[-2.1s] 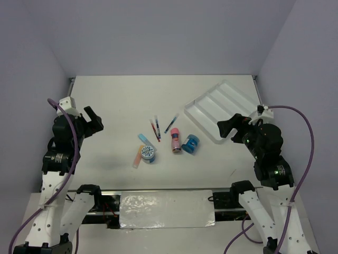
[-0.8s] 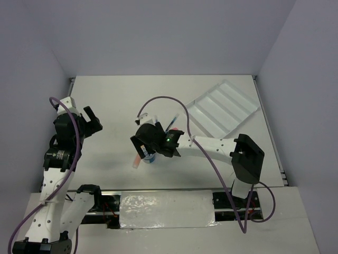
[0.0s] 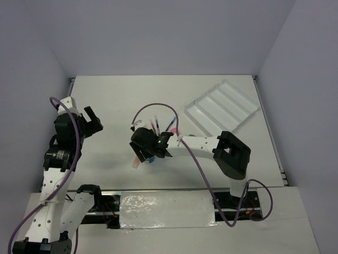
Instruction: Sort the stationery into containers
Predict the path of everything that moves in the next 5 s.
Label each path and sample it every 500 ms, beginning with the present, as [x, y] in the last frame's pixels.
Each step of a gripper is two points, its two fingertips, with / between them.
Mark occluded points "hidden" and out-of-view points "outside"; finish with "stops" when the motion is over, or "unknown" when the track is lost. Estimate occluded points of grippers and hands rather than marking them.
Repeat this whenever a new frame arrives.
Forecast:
blue jar with patterned lid: [148, 155] [151, 136] [205, 100] [235, 80] [231, 86] stops
robot's left gripper: [80, 126]/[98, 119] [80, 126]/[99, 119] [81, 126]/[99, 119] [82, 126]/[101, 119] [83, 126]/[102, 119] [84, 126]/[102, 119] [134, 118]/[151, 119] [184, 133]/[198, 143] [182, 138]/[195, 148] [187, 143]/[196, 151] [184, 136]/[192, 146]
robot's right gripper: [141, 156]/[152, 148] [142, 147]/[153, 140] [206, 93]/[218, 95] [232, 72]/[243, 76] [228, 79]/[238, 83] [226, 79]/[240, 83] [220, 80]/[237, 85] [222, 111]/[240, 115] [219, 112]/[236, 115] [219, 112]/[236, 115] [210, 108]/[223, 112]

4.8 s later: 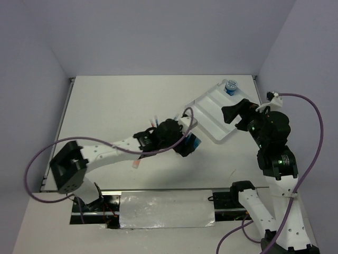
blue jar with patterned lid: [192, 142] [188, 140] [184, 139] [186, 135] [212, 120] [239, 99] [243, 94] [245, 98] stops
robot's left gripper: [185, 140]/[194, 149] [182, 137]/[190, 148] [181, 133]/[189, 146] [179, 131]/[189, 146] [143, 119]/[163, 123] [114, 135]/[134, 139] [119, 140]/[138, 146] [120, 139]/[139, 144] [128, 138]/[147, 142] [97, 125]/[116, 120] [93, 134]/[113, 131]
robot's right gripper: [223, 107]/[239, 112] [185, 125]/[197, 128] [179, 131]/[189, 131] [180, 133]/[189, 132] [221, 105]/[232, 113] [240, 91]/[248, 100] [244, 85]/[252, 93] [245, 91]/[254, 99] [238, 84]/[250, 94] [167, 123]/[184, 121] [172, 143]/[187, 141]

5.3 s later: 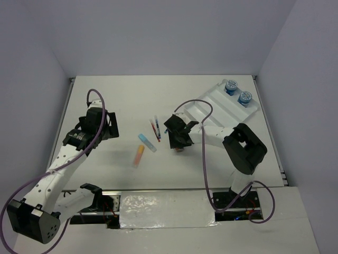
clear tube with pink cap: [178, 140] [214, 90] [222, 98] [229, 96] [230, 98] [230, 101] stops
blue pen: [172, 123] [172, 123] [172, 123] [172, 123] [172, 123] [172, 123] [172, 123] [172, 123] [172, 124] [171, 125] [184, 114]
robot's left gripper: [95, 133]/[114, 130] [98, 131]/[117, 129] [101, 132]/[120, 130] [102, 131]/[121, 130] [103, 131]/[121, 130] [100, 131]/[119, 129] [97, 130]/[116, 128] stops
robot's right gripper: [174, 146]/[183, 144] [208, 94]/[218, 93] [219, 105]/[227, 101] [226, 102]/[234, 98] [224, 104]/[237, 98] [218, 90]/[235, 87] [168, 104]/[185, 109] [167, 115]/[177, 118] [173, 121]/[176, 122] [167, 127]/[168, 127] [181, 104]/[181, 103]

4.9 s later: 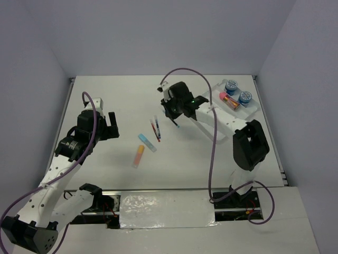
blue pen: [171, 118] [215, 107] [217, 113] stops
blue pen: [157, 127] [157, 127] [157, 127] [157, 127] [157, 127] [161, 128] [166, 129] [211, 112] [220, 106] hidden hidden
robot's right gripper: [167, 115]/[168, 115] [214, 107]/[215, 107] [214, 109]/[221, 105] [157, 103]/[167, 100] [154, 124]/[161, 122] [157, 125]/[160, 124] [162, 126]/[162, 126] [209, 102]/[209, 102] [219, 104]/[221, 103] [200, 106]/[211, 102] [145, 122]/[154, 117]

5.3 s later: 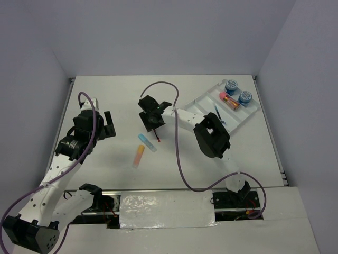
red pen: [155, 131] [160, 132] [207, 108] hidden hidden [219, 114] [219, 114] hidden hidden [219, 114] [219, 114]
light blue highlighter: [147, 143] [147, 143] [147, 143] [147, 143] [147, 143] [147, 143] hidden hidden hidden [206, 116] [207, 117]
robot's left gripper: [92, 130]/[111, 127] [92, 130]/[111, 127] [93, 130]/[112, 127] [94, 131]/[113, 128] [92, 131]/[112, 127] [91, 131]/[110, 127] [91, 131]/[110, 127] [91, 131]/[110, 127] [92, 131]/[112, 127] [92, 131]/[112, 127] [74, 133]/[94, 124]
robot's right gripper: [150, 130]/[157, 126] [158, 133]/[158, 133] [215, 101]/[215, 101] [216, 106]/[221, 104] [170, 121]/[184, 112] [148, 145]/[155, 139] [144, 144]/[150, 139] [166, 136]/[169, 133] [203, 110]/[207, 108] [195, 117]/[209, 110] [132, 139]/[147, 130]

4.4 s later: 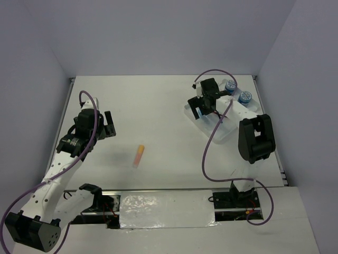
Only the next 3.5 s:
orange highlighter: [138, 157] [138, 157] hidden hidden [178, 129] [188, 123] [204, 114] [202, 121]
robot's left gripper: [92, 131]/[112, 127] [77, 133]/[96, 125] [76, 133]/[95, 125] [75, 133]/[95, 125] [78, 132]/[97, 125] [87, 130]/[106, 125] stops
robot's right gripper: [196, 117]/[210, 110] [138, 137]/[153, 127] [131, 148]/[148, 145] [135, 154]/[145, 153] [153, 152]/[156, 150] [196, 113]/[199, 111] [200, 113]/[203, 111] [201, 113]/[216, 106]

